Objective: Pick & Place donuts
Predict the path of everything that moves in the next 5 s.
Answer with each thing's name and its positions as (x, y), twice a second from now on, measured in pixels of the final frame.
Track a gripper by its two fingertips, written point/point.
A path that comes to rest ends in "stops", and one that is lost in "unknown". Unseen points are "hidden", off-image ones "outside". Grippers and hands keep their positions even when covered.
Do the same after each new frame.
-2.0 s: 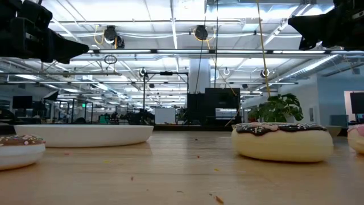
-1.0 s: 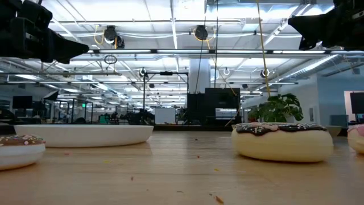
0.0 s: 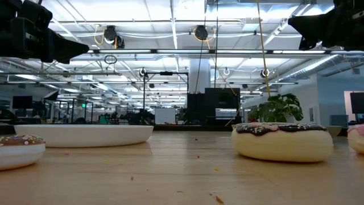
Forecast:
robot's left gripper: (90, 48)/(90, 48) (91, 47)/(91, 46) (94, 56)/(94, 55) (95, 40)/(95, 39) (94, 34)/(95, 34) (96, 43)/(96, 43) stops
robot's right gripper: (293, 25)/(293, 25) (294, 25)/(294, 25) (291, 8)/(291, 8) (282, 13)/(282, 13) (354, 3)/(354, 3) outside outside outside outside/(359, 73) outside/(363, 89) outside

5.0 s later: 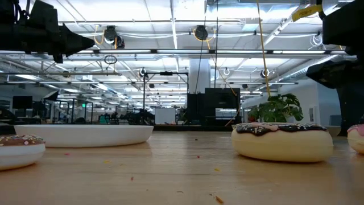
pink frosted donut: (362, 139) (362, 139) (358, 104) (354, 68) (354, 44) (355, 20) (355, 6) (336, 14) (290, 37) (258, 78) (267, 110)
robot's right gripper: outside outside outside outside/(363, 63) outside outside outside outside (284, 38)/(283, 38) (248, 73)/(248, 74) (270, 112)/(270, 112)

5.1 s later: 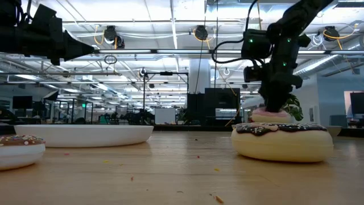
pink frosted donut: (270, 116) (277, 123) (274, 119) (264, 126) stops
robot's right gripper: (273, 115)/(272, 115) (282, 123)/(278, 123) (276, 116)/(269, 115) (281, 111)/(272, 108) (266, 69)/(257, 72) (288, 52)/(287, 53) (280, 34)/(279, 34) (278, 24)/(278, 24) (250, 14)/(250, 14) (275, 64)/(271, 66) (278, 74)/(246, 83)

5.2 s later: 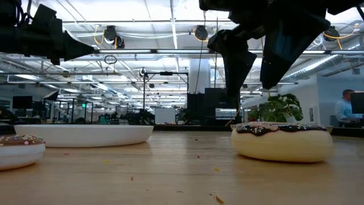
dark chocolate frosted donut: (283, 142) (283, 142) (282, 142) (283, 137) (290, 89) (299, 15) (303, 0) (307, 4) (292, 50) (293, 85) (299, 115)
robot's right gripper: (276, 71)/(242, 82) (279, 92)/(250, 101) (287, 122)/(257, 125) (298, 142)/(269, 141) (290, 97)/(289, 97) outside outside outside (296, 48)/(295, 49) (303, 107)/(302, 108) (314, 123)/(314, 123)

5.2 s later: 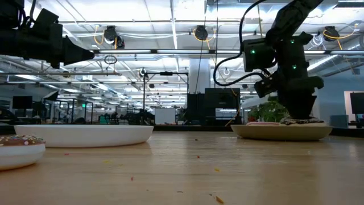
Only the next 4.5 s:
dark chocolate frosted donut: (302, 126) (307, 119) (313, 111) (314, 110) (310, 117) (308, 119) (307, 130) stops
beige plate: (282, 133) (283, 133) (285, 133) (286, 133) (286, 133) (287, 133) (292, 133) stops
robot's right gripper: (311, 123)/(310, 123) (317, 122)/(310, 122) (311, 110)/(303, 113) (311, 101)/(301, 107) (310, 112)/(300, 113) (323, 113)/(304, 113) (318, 111)/(299, 113) (321, 44)/(297, 60) outside/(359, 39) outside/(346, 1)

